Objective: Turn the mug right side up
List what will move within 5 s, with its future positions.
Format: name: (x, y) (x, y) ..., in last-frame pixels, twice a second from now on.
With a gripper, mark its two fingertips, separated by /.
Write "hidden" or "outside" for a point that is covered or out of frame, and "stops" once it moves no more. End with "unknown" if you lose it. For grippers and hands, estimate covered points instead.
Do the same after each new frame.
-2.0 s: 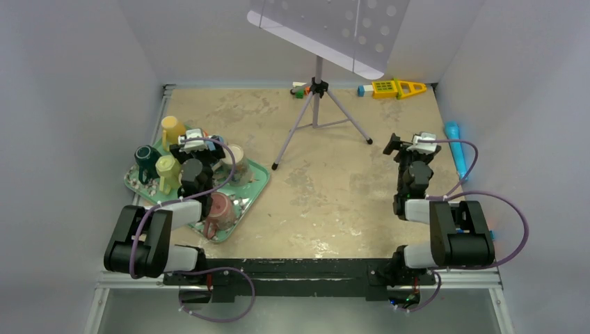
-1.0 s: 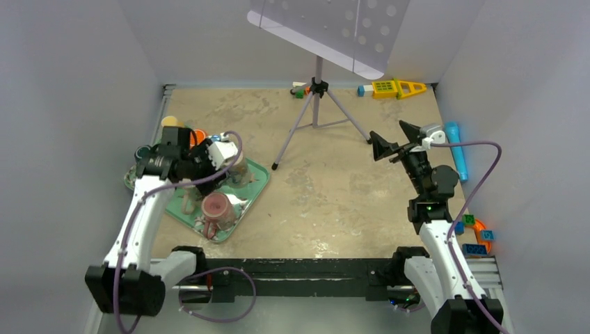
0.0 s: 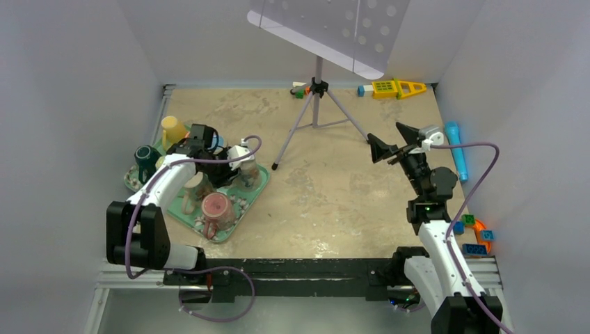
cream floral mug: (244, 170) (246, 171) (247, 125) (264, 132) (286, 138) (333, 166) (340, 172) (336, 169) stops
cream mug with coral pattern: (194, 186) (194, 186) (194, 186) (194, 186) (194, 186) (194, 186) (194, 186) (197, 185) (205, 185) (209, 173) (220, 171)
robot's left gripper: (227, 172)/(231, 183) (231, 175)/(232, 179) (240, 143)/(243, 146) (255, 154)/(258, 156) (241, 151)/(256, 170) (201, 181)/(219, 202) (177, 182)/(198, 203) (169, 191)/(190, 207) (187, 191)/(192, 195) (195, 184)/(197, 186) (200, 163)/(202, 164)
robot's right gripper: (369, 133)/(395, 122) (368, 134)/(393, 123) (308, 165)/(318, 146) (284, 147)/(285, 138) (290, 142)/(291, 141) (339, 168)/(341, 168) (332, 180)/(334, 179) (324, 174)/(334, 164) (322, 162)/(339, 149) (322, 159)/(340, 147) (290, 154)/(309, 136)

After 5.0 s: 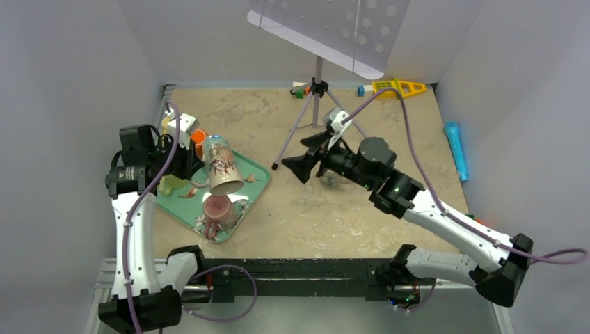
cream mug with coral pattern: (221, 172) (228, 180) (228, 180) (230, 181) (268, 155) (347, 145) (378, 150) (393, 159) stops
pink patterned mug: (218, 212) (218, 212) (218, 212) (218, 212) (218, 212) (218, 212) (218, 212) (219, 211) (221, 205) (226, 201) (231, 192)
robot's left gripper: (201, 161)/(203, 162) (211, 173)/(213, 174) (211, 172)/(213, 173) (214, 172)/(216, 173) (184, 138)/(212, 153) (191, 155)/(217, 168) (195, 181)/(213, 200) (197, 212)/(210, 233) (198, 202)/(210, 218) (206, 197)/(215, 218) (213, 205)/(215, 208)
robot's right gripper: (282, 160)/(300, 141) (246, 193)/(261, 171) (242, 192)/(258, 168) (237, 172)/(238, 170) (266, 146)/(268, 143) (361, 141)/(364, 140) (406, 143)/(409, 143) (405, 162)/(408, 163) (397, 157)/(409, 160) (390, 144)/(416, 150) (371, 142)/(399, 143)

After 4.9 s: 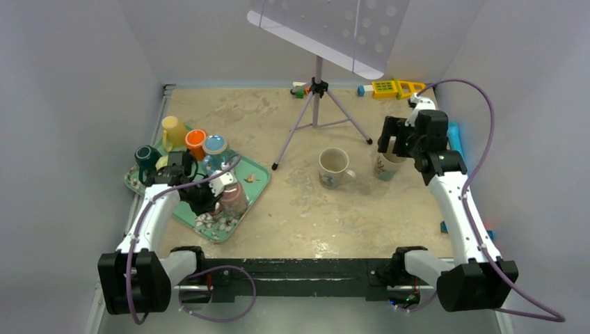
pink patterned mug: (230, 198) (232, 147) (239, 153) (251, 146) (297, 174) (301, 186) (296, 188) stops
blue butterfly mug: (217, 153) hidden hidden (217, 153) (217, 153) (217, 153) (218, 154) (221, 153) (233, 141) (241, 134) (247, 133)
robot's left gripper: (213, 206)/(214, 209) (221, 167)/(223, 170) (231, 175)/(233, 178) (212, 165)/(232, 185) (188, 175)/(214, 187) (194, 163)/(215, 174) (196, 158)/(214, 167) (208, 166)/(212, 168) (215, 148)/(219, 150) (229, 147)/(232, 149) (235, 149)/(237, 151)
robot's right gripper: (378, 141)/(406, 143) (289, 164)/(304, 146) (249, 166)/(253, 150) (253, 148)/(254, 147) (295, 183)/(296, 182) (294, 195)/(296, 193) (286, 196)/(291, 189) (282, 175)/(292, 164) (272, 165)/(292, 148) (260, 156)/(271, 147) (260, 143)/(261, 141)

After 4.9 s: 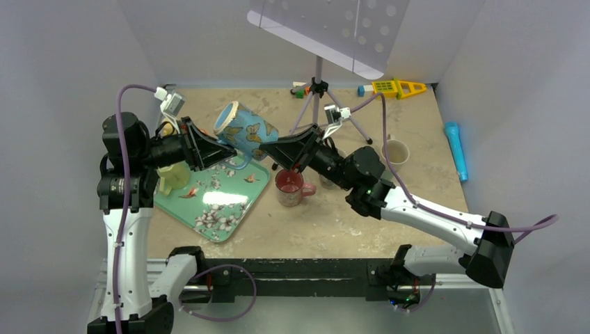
blue butterfly mug: (245, 132) (264, 139) (315, 154) (335, 213) (330, 214) stops
light green mug: (170, 173) (170, 173) (170, 173) (170, 173) (175, 173) (177, 173) (188, 167) (208, 152) (222, 155) (249, 157) (276, 188)
robot's left gripper: (235, 148)/(237, 150) (230, 155)/(243, 172) (188, 157)/(214, 171) (156, 177)/(183, 190) (148, 184)/(170, 192) (151, 188)/(169, 194) (176, 193)/(180, 193) (204, 160)/(207, 162) (225, 181)/(227, 184) (204, 176)/(225, 194) (183, 174)/(208, 186)
robot's right gripper: (260, 145)/(262, 142) (269, 146)/(269, 145) (316, 156)/(317, 156) (328, 214)/(328, 214) (317, 216)/(321, 213) (312, 212)/(327, 202) (308, 200)/(326, 188) (250, 179)/(263, 164) (232, 163)/(238, 147) (245, 156)/(247, 155) (275, 211)/(276, 209)

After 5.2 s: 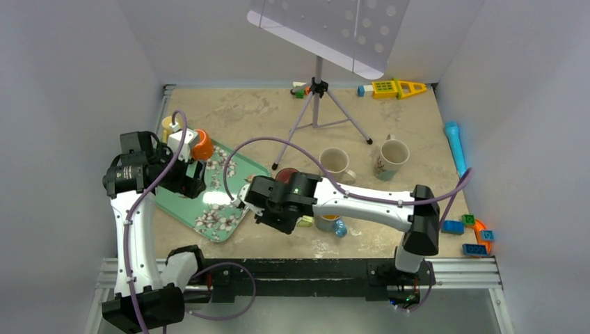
orange mug: (198, 145) (198, 145) (198, 145) (199, 145) (203, 146) (218, 140) (233, 143) (282, 143) (341, 159) (374, 194) (369, 194)
robot's left gripper: (179, 174)/(205, 186) (170, 172)/(196, 183) (172, 157)/(191, 164) (180, 153)/(190, 157) (187, 155)/(189, 156) (206, 144)/(208, 146) (227, 168)/(229, 170) (210, 163)/(229, 181) (182, 164)/(209, 176) (176, 161)/(203, 173) (155, 168)/(183, 178)
robot's right gripper: (283, 227)/(284, 225) (285, 235)/(286, 233) (276, 231)/(282, 212) (269, 219)/(279, 196) (267, 217)/(279, 191) (259, 178)/(276, 156) (236, 165)/(245, 145) (259, 145)/(260, 144) (353, 169)/(355, 168) (361, 196)/(363, 196) (353, 195)/(363, 195)

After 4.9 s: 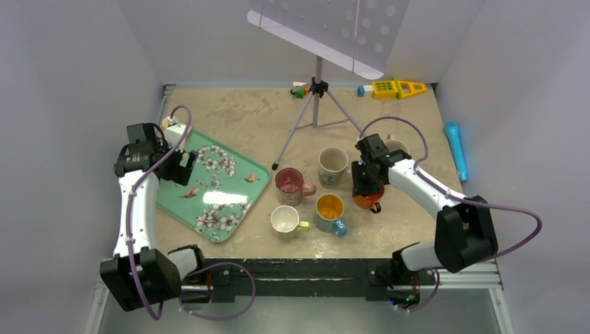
dark green mug: hidden (154, 163) (154, 163) (161, 157) (195, 134) (220, 136) (241, 139) (312, 145) (379, 153) (411, 129) (442, 122)
robot's left gripper: (161, 166)/(188, 177) (122, 179)/(147, 183) (131, 170)/(145, 173) (148, 170)/(152, 171) (190, 143)/(193, 144) (216, 154)/(218, 156) (218, 161)/(230, 174) (191, 170)/(214, 178) stops
robot's right gripper: (354, 195)/(361, 195) (355, 176)/(370, 176) (356, 178)/(371, 177) (359, 176)/(375, 175) (295, 163)/(317, 151) (229, 156)/(236, 141) (230, 141)/(231, 139) (305, 156)/(307, 155) (369, 154)/(371, 154) (396, 132)/(398, 132) (436, 115)/(438, 116)

